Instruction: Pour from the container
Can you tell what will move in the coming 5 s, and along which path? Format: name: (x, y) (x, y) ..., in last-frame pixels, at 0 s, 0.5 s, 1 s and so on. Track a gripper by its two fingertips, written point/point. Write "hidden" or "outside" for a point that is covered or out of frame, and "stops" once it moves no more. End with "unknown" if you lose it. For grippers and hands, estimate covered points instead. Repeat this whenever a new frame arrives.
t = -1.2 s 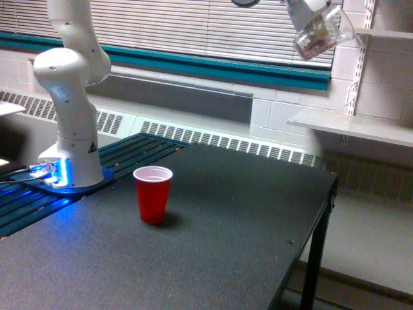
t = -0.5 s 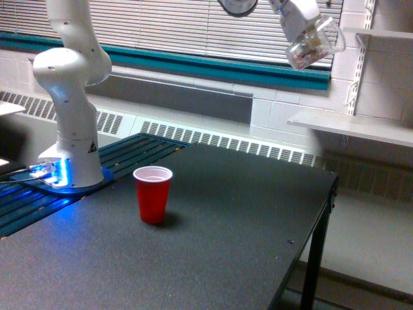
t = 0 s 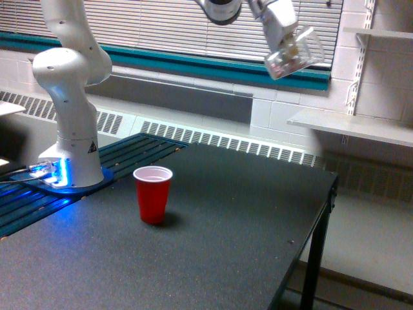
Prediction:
clear plastic container: (294, 54) (263, 69) (231, 85) (206, 95) (184, 101) (172, 106) (160, 110) (152, 112) (147, 117) (142, 121) (139, 124)
red and white beads: (286, 67) (255, 81) (224, 96) (198, 105) (176, 110) (164, 114) (153, 117) (145, 119) (139, 122) (134, 125) (132, 129)
gripper: (292, 61)/(291, 62) (260, 77)/(259, 77) (229, 92)/(229, 93) (203, 103)/(203, 103) (183, 107)/(184, 107) (170, 112)/(171, 112) (157, 116)/(159, 116) (150, 116)/(152, 116) (144, 119)/(147, 120) (139, 123)/(141, 124) (135, 124)/(137, 125)

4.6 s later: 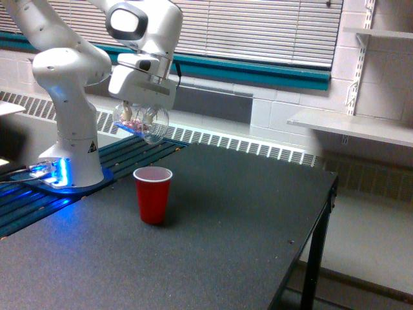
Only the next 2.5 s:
clear plastic container: (141, 121) (138, 124) (135, 127) (132, 130) (132, 132) (132, 134)
red and white beads: (133, 126) (132, 129) (130, 132) (132, 139) (144, 157) (154, 171)
gripper: (138, 124)/(140, 124) (134, 125)/(136, 125) (130, 128)/(132, 129) (129, 132)/(131, 132) (129, 133)/(131, 134) (129, 135)/(131, 135)

